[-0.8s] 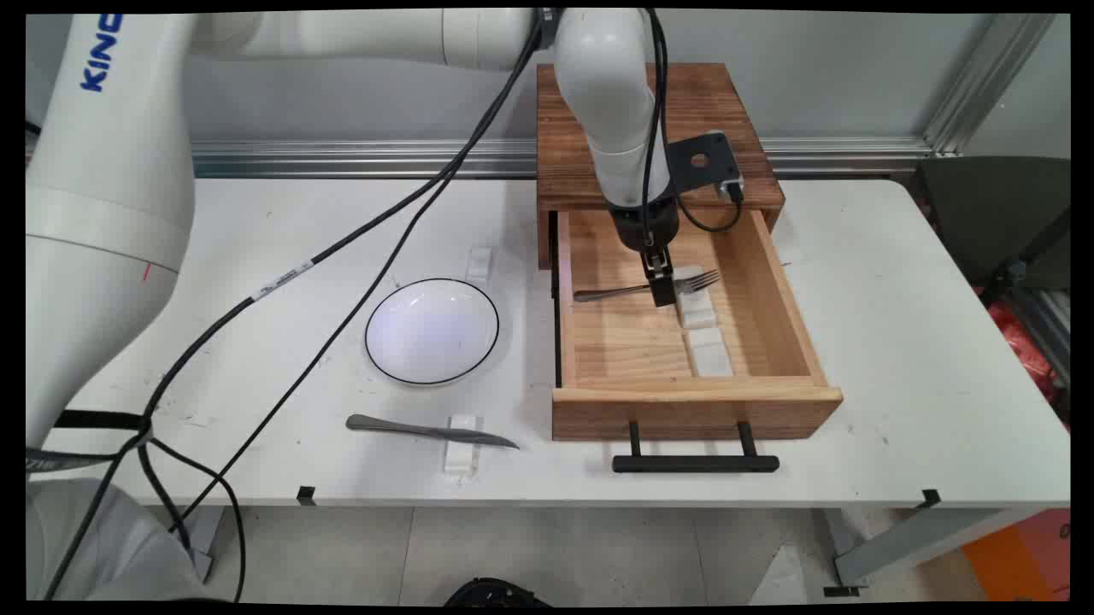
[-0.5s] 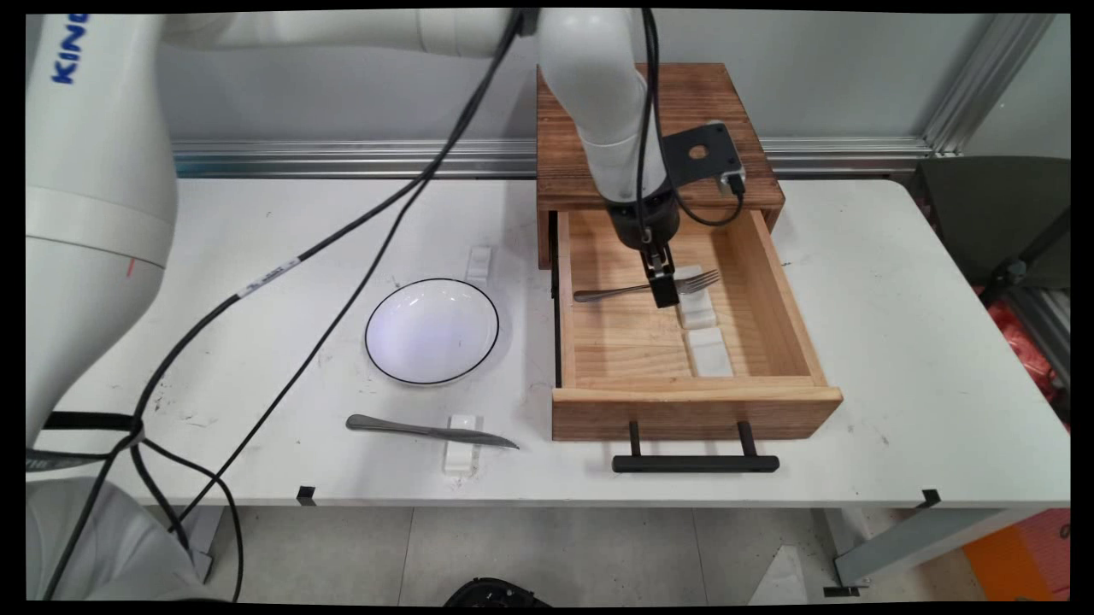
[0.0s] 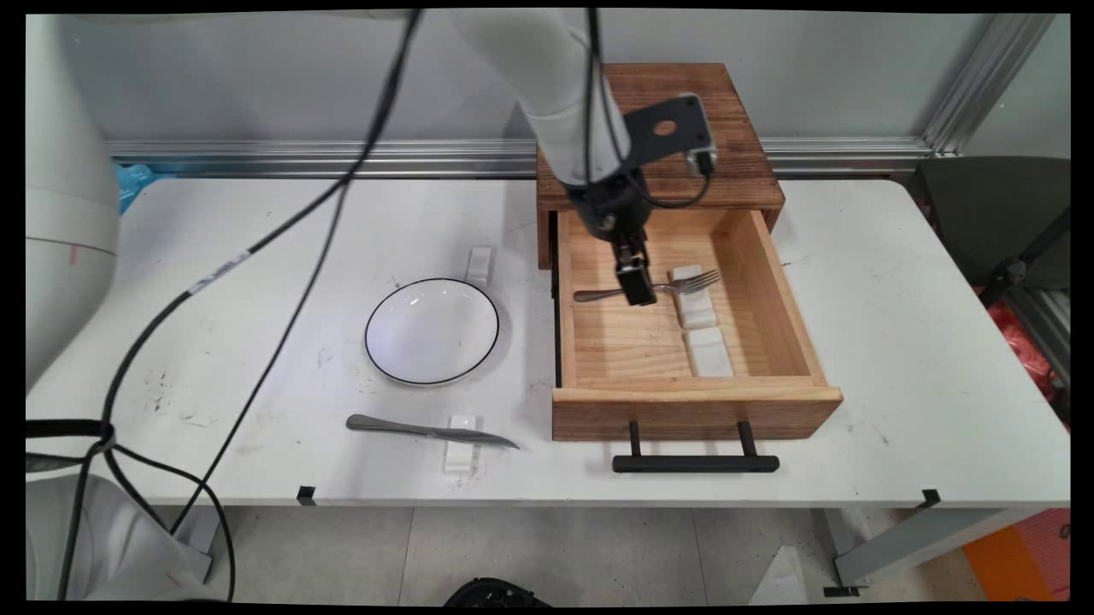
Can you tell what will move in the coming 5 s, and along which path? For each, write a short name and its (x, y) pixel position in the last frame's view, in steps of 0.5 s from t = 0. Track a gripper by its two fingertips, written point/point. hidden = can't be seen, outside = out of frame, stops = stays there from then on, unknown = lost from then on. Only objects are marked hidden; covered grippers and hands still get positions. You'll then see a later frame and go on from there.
black two-finger gripper: (644, 302)/(636, 237) (571, 312)/(580, 242) (462, 347)/(498, 274) (342, 389)/(411, 317) (286, 406)/(367, 334) (304, 410)/(363, 335) (336, 429)/(376, 355) (361, 449)/(390, 378) (385, 459)/(409, 390) (399, 462)/(423, 395) (407, 462)/(430, 399)

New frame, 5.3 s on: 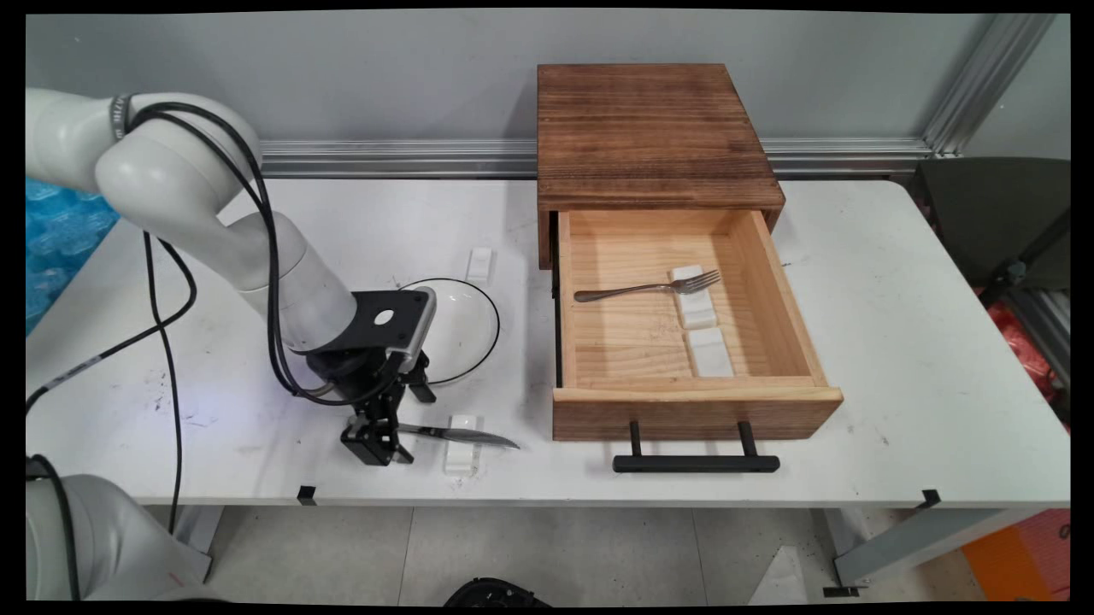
silver table knife: (432, 432) (432, 432) (427, 432) (412, 424) (402, 394) (429, 338) (535, 275) (627, 258) (677, 280) (681, 308) (682, 321)
black two-finger gripper: (410, 461)/(432, 401) (420, 439)/(424, 425) (417, 436)/(420, 426) (401, 428)/(405, 418) (389, 398)/(395, 387) (414, 345)/(419, 335) (518, 284)/(520, 272) (610, 268)/(608, 254) (660, 287)/(658, 275) (666, 315)/(664, 303) (667, 328)/(665, 318)

